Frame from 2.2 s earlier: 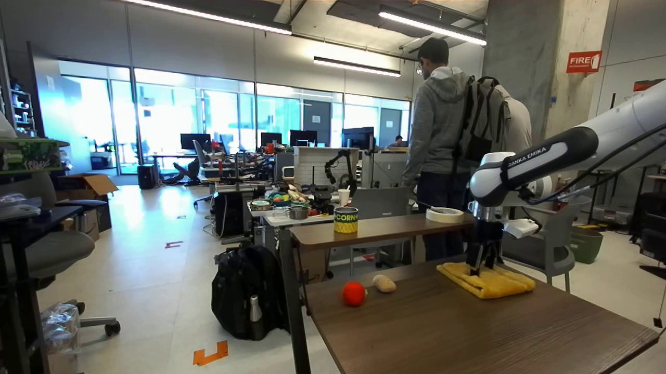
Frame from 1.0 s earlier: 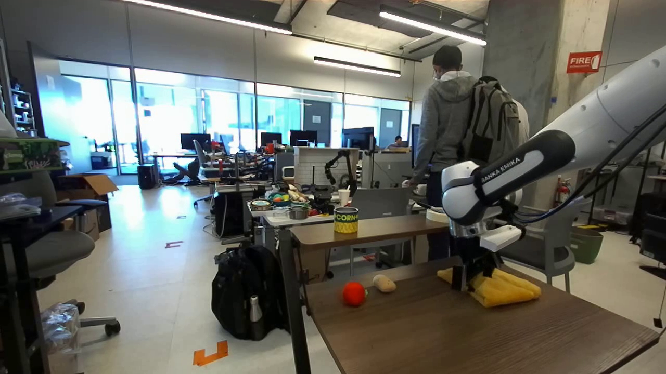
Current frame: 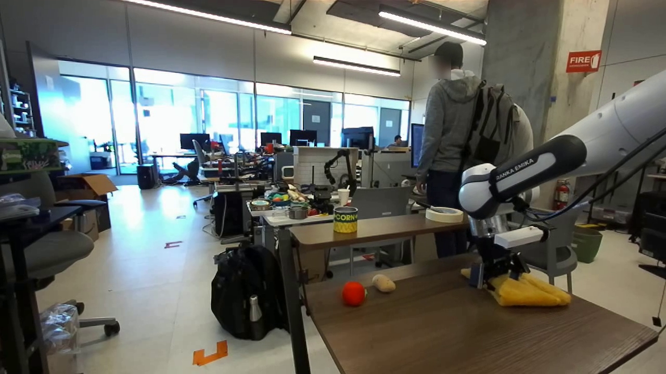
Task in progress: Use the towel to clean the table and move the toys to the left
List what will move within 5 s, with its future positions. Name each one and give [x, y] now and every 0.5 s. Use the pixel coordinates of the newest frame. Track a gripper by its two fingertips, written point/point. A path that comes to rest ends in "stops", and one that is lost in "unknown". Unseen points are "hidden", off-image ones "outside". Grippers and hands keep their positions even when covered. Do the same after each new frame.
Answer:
yellow folded towel: [517, 288] [492, 288] [485, 291] [491, 290] [491, 288] [491, 288] [491, 288] [492, 289] [493, 293] [500, 293] [514, 295]
gripper: [519, 296]/[495, 305] [496, 292]/[483, 310] [478, 292]/[477, 312] [500, 285]/[498, 304] [490, 278]/[491, 297] [520, 273]/[520, 290] [514, 282]/[512, 298] [523, 304]/[516, 321] [520, 303]/[518, 322] [523, 295]/[528, 318] [541, 299]/[547, 326]

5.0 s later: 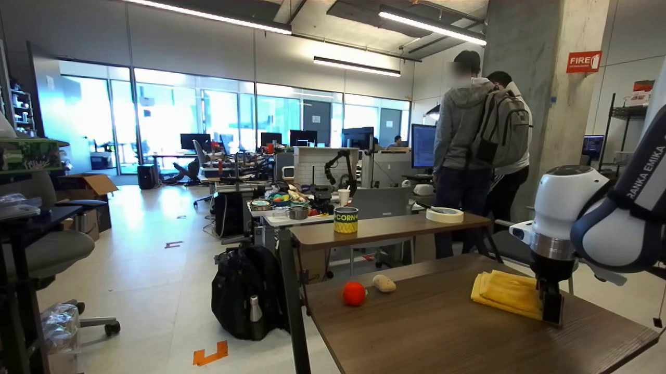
yellow folded towel: [514, 295] [502, 302] [489, 310] [499, 308] [525, 300] [516, 309] [481, 329] [490, 319] [506, 304] [521, 289] [493, 284]
gripper: [541, 299]/[547, 326] [534, 298]/[547, 328] [495, 309]/[523, 345] [521, 293]/[543, 326] [560, 293]/[574, 323] [550, 298]/[570, 328] [501, 309]/[534, 344] [501, 312]/[539, 348] [571, 298]/[601, 328] [560, 286]/[569, 313] [506, 272]/[504, 295]

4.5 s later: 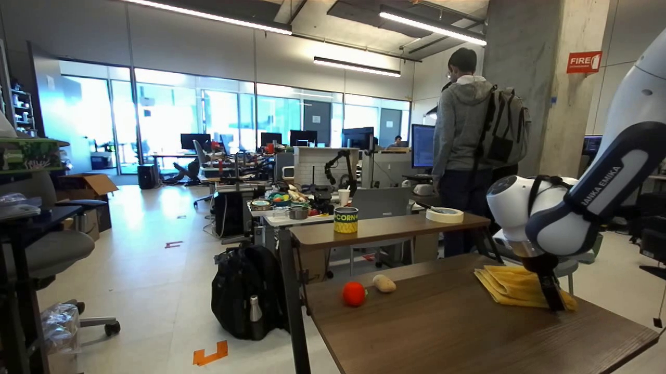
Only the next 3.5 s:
yellow folded towel: [522, 288] [491, 283] [459, 279] [487, 276] [486, 278] [459, 292] [466, 315] [476, 320]
gripper: [556, 285]/[565, 311] [503, 272]/[501, 295] [476, 276]/[481, 300] [515, 273]/[516, 294] [516, 277]/[523, 300] [480, 284]/[500, 311] [478, 293]/[511, 321] [501, 252]/[531, 283]

